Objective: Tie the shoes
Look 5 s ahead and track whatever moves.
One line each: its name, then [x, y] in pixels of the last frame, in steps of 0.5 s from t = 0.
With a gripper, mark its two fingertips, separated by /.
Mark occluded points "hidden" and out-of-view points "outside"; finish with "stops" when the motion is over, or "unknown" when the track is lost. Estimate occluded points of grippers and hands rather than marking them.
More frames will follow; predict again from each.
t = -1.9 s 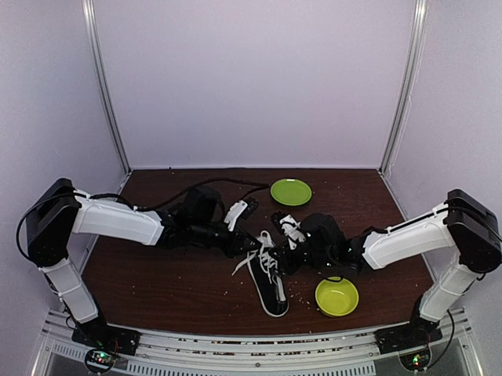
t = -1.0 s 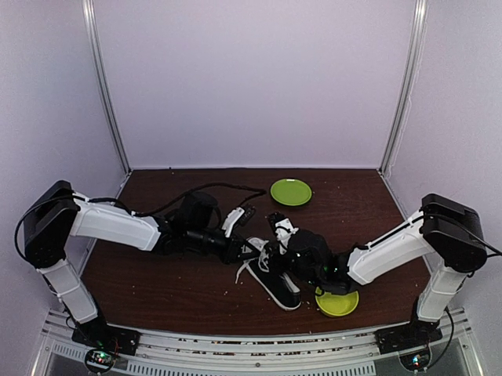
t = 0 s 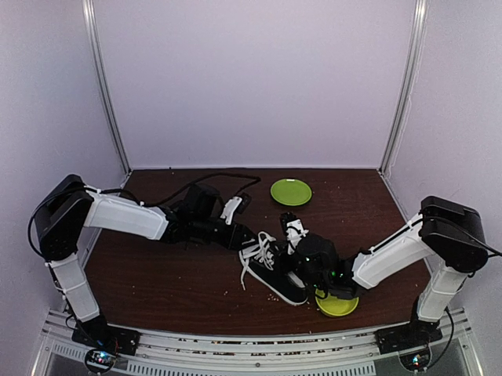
left gripper: [256, 245]/[258, 237] [259, 253]/[263, 244] [259, 253]/[265, 243] [268, 235]/[270, 230] [274, 225]/[275, 222] [276, 224]/[276, 221] [274, 226]/[274, 223] [272, 229]/[273, 225] [271, 231]/[273, 226] [266, 234]/[271, 227] [261, 239]/[267, 232]
right gripper: [271, 251]/[271, 244] [271, 251]/[271, 244] [274, 252]/[272, 244] [292, 245]/[289, 235] [294, 241]/[289, 231] [284, 236]/[279, 228] [277, 232]/[275, 225] [273, 231]/[272, 226] [269, 233]/[270, 228] stops

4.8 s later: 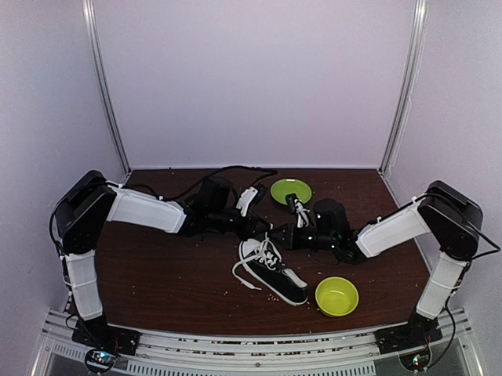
left gripper: [265, 233]/[271, 226] [252, 253]/[258, 246] [239, 274]/[244, 266] [234, 272]/[237, 267] [220, 279]/[223, 275] [203, 299]/[206, 294] [218, 296]/[221, 291] [248, 272]/[251, 267] [253, 251]/[255, 247] [258, 251]/[260, 246] [258, 270]/[262, 264]
right gripper: [267, 236]/[267, 232] [276, 232]/[276, 228] [285, 227]/[285, 223] [290, 226]/[289, 222] [308, 229]/[308, 225] [333, 242]/[333, 236] [332, 247]/[331, 242] [321, 247]/[319, 241] [322, 253]/[318, 244] [327, 255]/[323, 245] [329, 259]/[325, 250]

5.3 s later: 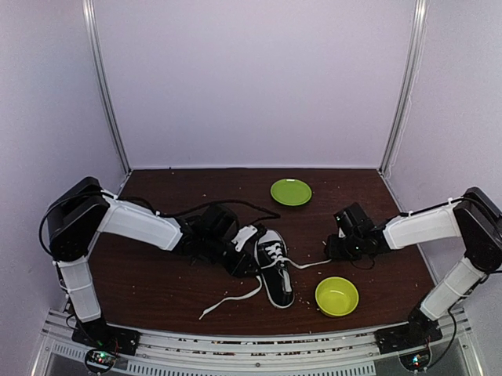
left gripper: [258, 275]/[262, 269] [259, 268]/[263, 263] [264, 263]/[266, 258] [271, 259]/[273, 255] [276, 249]/[278, 245] [274, 253]/[277, 248] [274, 254]/[277, 249] [273, 253]/[276, 248] [257, 259]/[266, 249] [246, 265]/[253, 255] [247, 263]/[253, 256]
right gripper: [329, 259]/[325, 251] [328, 247]/[325, 242] [319, 231]/[315, 226] [302, 211]/[297, 203] [299, 245]/[293, 235] [283, 256]/[280, 247] [277, 259]/[276, 251] [274, 257]/[273, 251] [275, 254]/[275, 250] stops

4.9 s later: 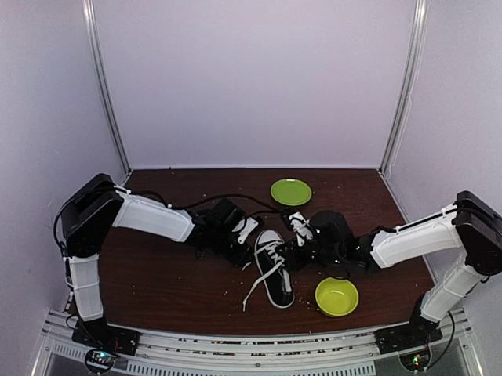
left gripper: [248, 265]/[253, 258] [246, 258]/[250, 252] [244, 252]/[247, 247] [279, 277]/[282, 273] [263, 279]/[272, 270] [261, 266]/[267, 260] [263, 264]/[267, 258] [254, 256]/[258, 249] [266, 233]/[270, 227] [276, 237]/[279, 233] [274, 239]/[276, 235]

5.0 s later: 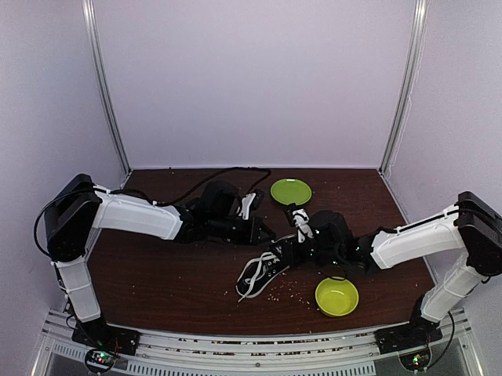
left gripper: [274, 239]/[276, 235] [266, 238]/[268, 234] [256, 240]/[257, 236] [254, 247]/[256, 243] [252, 251]/[255, 247] [254, 251]/[256, 247] [254, 248]/[256, 245] [253, 244]/[255, 240] [253, 242]/[255, 238] [253, 244]/[255, 240] [253, 250]/[255, 247]
right gripper: [272, 254]/[269, 246] [258, 283]/[257, 274] [250, 291]/[249, 283] [261, 286]/[259, 278] [284, 265]/[284, 255] [280, 255]/[279, 246] [277, 250]/[275, 240] [265, 277]/[262, 269] [265, 285]/[263, 280] [282, 275]/[281, 270] [288, 280]/[286, 274]

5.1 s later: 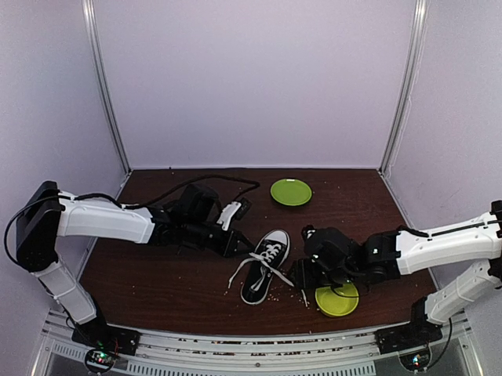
left gripper: [253, 251]/[255, 248] [253, 248]/[256, 244] [251, 246]/[253, 242] [256, 249]/[259, 245] [264, 262]/[267, 257] [264, 271]/[269, 264] [258, 258]/[264, 250] [258, 260]/[264, 252] [254, 262]/[260, 255] [258, 257]/[263, 250] [256, 261]/[263, 254]
right gripper: [289, 280]/[287, 274] [282, 276]/[281, 270] [278, 282]/[276, 276] [278, 267]/[277, 263] [272, 258]/[271, 254] [273, 264]/[272, 259] [274, 268]/[273, 264] [275, 269]/[273, 264] [275, 269]/[273, 264] [267, 255]/[266, 251] [269, 259]/[267, 255]

